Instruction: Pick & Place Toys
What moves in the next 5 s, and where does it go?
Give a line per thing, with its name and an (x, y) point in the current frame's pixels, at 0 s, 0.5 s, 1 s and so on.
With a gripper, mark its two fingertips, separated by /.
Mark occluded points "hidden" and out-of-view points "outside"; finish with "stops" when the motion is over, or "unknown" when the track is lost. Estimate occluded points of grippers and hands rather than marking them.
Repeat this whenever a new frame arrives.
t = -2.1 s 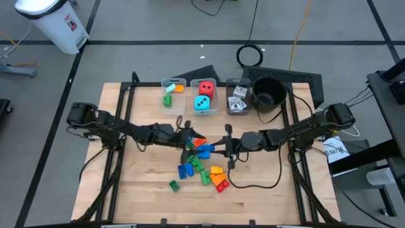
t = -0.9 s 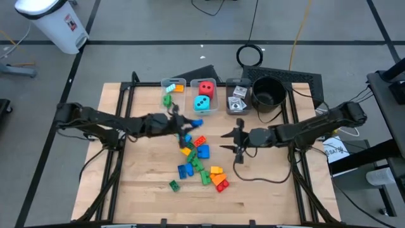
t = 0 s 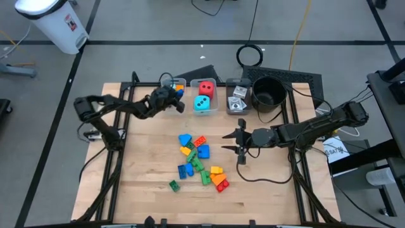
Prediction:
small blue block: (180, 93) hidden (183, 101) stops
red block: (222, 186) (222, 186) (222, 186) (222, 186) (222, 185) (219, 178) (213, 163) (215, 162) (225, 158) stops
yellow block: (216, 170) (216, 170) (216, 170) (216, 170) (216, 170) (215, 164) (211, 152) stops
orange block: (218, 179) (218, 179) (218, 179) (218, 179) (218, 179) (213, 175) (204, 168) stops
robot's left gripper: (180, 93)/(182, 95) (178, 90)/(187, 95) (169, 86)/(179, 93) (170, 105)/(176, 116) stops
robot's right gripper: (222, 145)/(222, 138) (222, 146)/(222, 139) (221, 145)/(222, 139) (218, 162)/(217, 155) (222, 194)/(218, 186) (222, 185)/(220, 178) (213, 166)/(213, 160) (214, 166)/(214, 158) (222, 161)/(223, 154) (226, 166)/(229, 154) (224, 166)/(227, 154)

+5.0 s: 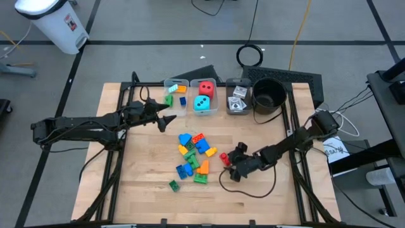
red block: (225, 159) (223, 158) (221, 153) (215, 144) (215, 148) (212, 143) (195, 120) (180, 101) (172, 95) (176, 97) (177, 98)
robot's left gripper: (170, 106)/(177, 116) (170, 106)/(177, 116) (173, 107)/(180, 116) (197, 131)/(195, 145) (214, 141)/(211, 155) (215, 143)/(214, 151) (208, 125)/(209, 131) (177, 98)/(180, 101) (171, 96)/(175, 97) (168, 94)/(177, 97) (174, 90)/(180, 97)
robot's right gripper: (224, 166)/(227, 154) (225, 162)/(227, 156) (223, 157)/(224, 153) (217, 148)/(217, 143) (217, 151)/(217, 147) (217, 151)/(217, 146) (221, 152)/(222, 146) stops

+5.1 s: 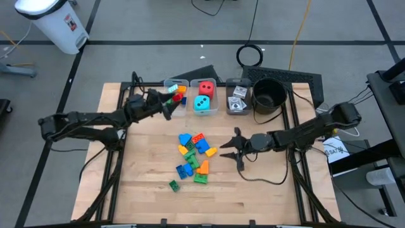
large blue block: (202, 146) (202, 146) (211, 144) (217, 142) (215, 140) (213, 135) (213, 131) (213, 130) (213, 132) (213, 142) (218, 142)
robot's left gripper: (176, 94)/(181, 101) (178, 99)/(183, 107) (178, 102)/(183, 109) stops
robot's right gripper: (220, 153)/(220, 147) (205, 150)/(206, 142) (216, 145)/(218, 139) (219, 145)/(222, 136) (214, 147)/(218, 136) (212, 145)/(216, 134) (215, 137)/(221, 127) (216, 134)/(223, 125) (209, 132)/(217, 124) (214, 144)/(217, 132) (219, 148)/(223, 136)

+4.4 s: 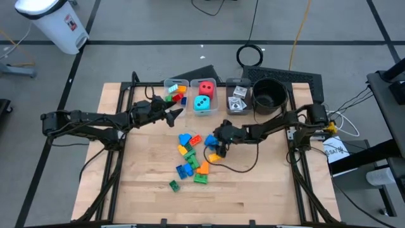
large blue block: (212, 142) (217, 142) (222, 142) (223, 140) (222, 134) (221, 132) (220, 132) (219, 132) (212, 125) (195, 111) (175, 103)
robot's left gripper: (177, 102)/(183, 109) (177, 103)/(183, 109) (177, 103)/(183, 110) (178, 104)/(184, 111) (191, 121)/(194, 129) (214, 125)/(217, 135) (219, 127)/(221, 138) (219, 126)/(222, 136) (217, 127)/(218, 131) (189, 105)/(192, 108) (172, 101)/(176, 103)
robot's right gripper: (212, 145)/(215, 133) (218, 147)/(222, 135) (221, 148)/(224, 136) (222, 149)/(223, 140) (218, 137)/(219, 128) (219, 134)/(221, 126) (218, 135)/(220, 126) (215, 135)/(218, 127) (214, 138)/(218, 127) (220, 135)/(226, 125) (217, 136)/(223, 125)

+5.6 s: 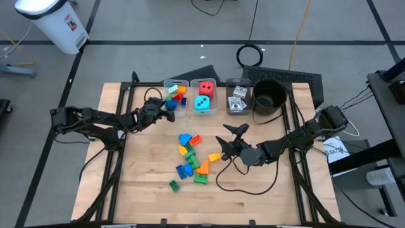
yellow block: (215, 157) (215, 157) (215, 157) (215, 157) (215, 157) (215, 150) (215, 142) (216, 136) (216, 134) (212, 131) (197, 116)
robot's left gripper: (167, 102)/(176, 106) (169, 99)/(176, 108) (155, 105)/(161, 115) (154, 106)/(159, 116) (153, 105)/(159, 115) (155, 108)/(161, 115) (168, 116)/(172, 123) (186, 121)/(188, 131) (211, 130)/(213, 140) (219, 133)/(220, 141) (214, 126)/(214, 129)
robot's right gripper: (217, 136)/(223, 125) (219, 134)/(226, 124) (213, 156)/(214, 145) (214, 156)/(215, 146) (213, 162)/(212, 152) (213, 159)/(212, 155) (214, 142)/(214, 138) (215, 138)/(216, 134) (215, 137)/(216, 133) (215, 137)/(216, 133) (213, 139)/(215, 134)

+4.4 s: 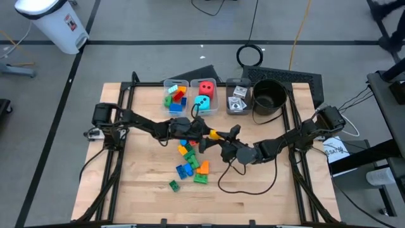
yellow block: (215, 134) (200, 119) (185, 104) (178, 91) hidden (184, 98) stops
orange block: (203, 168) (203, 168) (203, 168) (203, 168) (203, 168) (203, 168) (203, 168) (203, 168) (203, 168) (203, 167) (213, 155)
robot's left gripper: (218, 132)/(220, 142) (217, 130)/(218, 134) (184, 98)/(188, 100) (178, 90)/(182, 91) (179, 88)/(186, 91) (176, 95)/(182, 102) (161, 115)/(161, 127) (155, 116)/(154, 126) stops
robot's right gripper: (215, 137)/(216, 133) (214, 139)/(215, 134) (214, 144)/(216, 138) (214, 142)/(216, 137) (214, 142)/(216, 137) (214, 144)/(215, 139) (212, 151)/(213, 146) (212, 149)/(213, 144) (212, 147)/(213, 142) (206, 174)/(204, 165) (214, 167)/(213, 159)

